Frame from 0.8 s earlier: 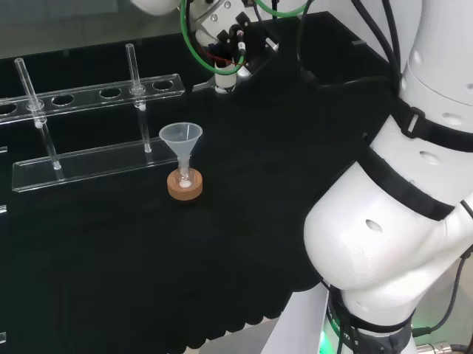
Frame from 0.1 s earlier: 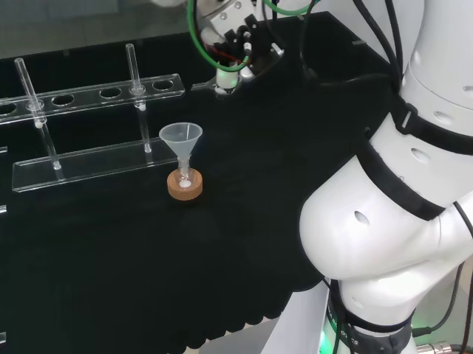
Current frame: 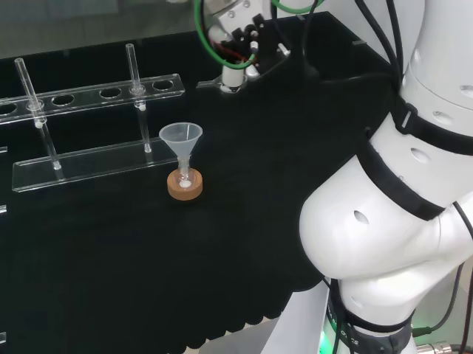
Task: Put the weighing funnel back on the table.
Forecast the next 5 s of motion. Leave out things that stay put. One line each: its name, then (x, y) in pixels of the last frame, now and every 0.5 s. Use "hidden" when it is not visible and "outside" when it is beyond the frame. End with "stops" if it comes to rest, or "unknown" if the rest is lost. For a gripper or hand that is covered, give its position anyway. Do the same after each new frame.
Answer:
clear glass weighing funnel: (224, 84) (234, 84) (239, 91) (237, 105) (235, 115) (232, 123) (230, 131) (232, 133) stops
robot's hand: (235, 82) (246, 83) (249, 89) (246, 108) (243, 115) (238, 123) (237, 130) (238, 133) (242, 133) (244, 135) (242, 121)

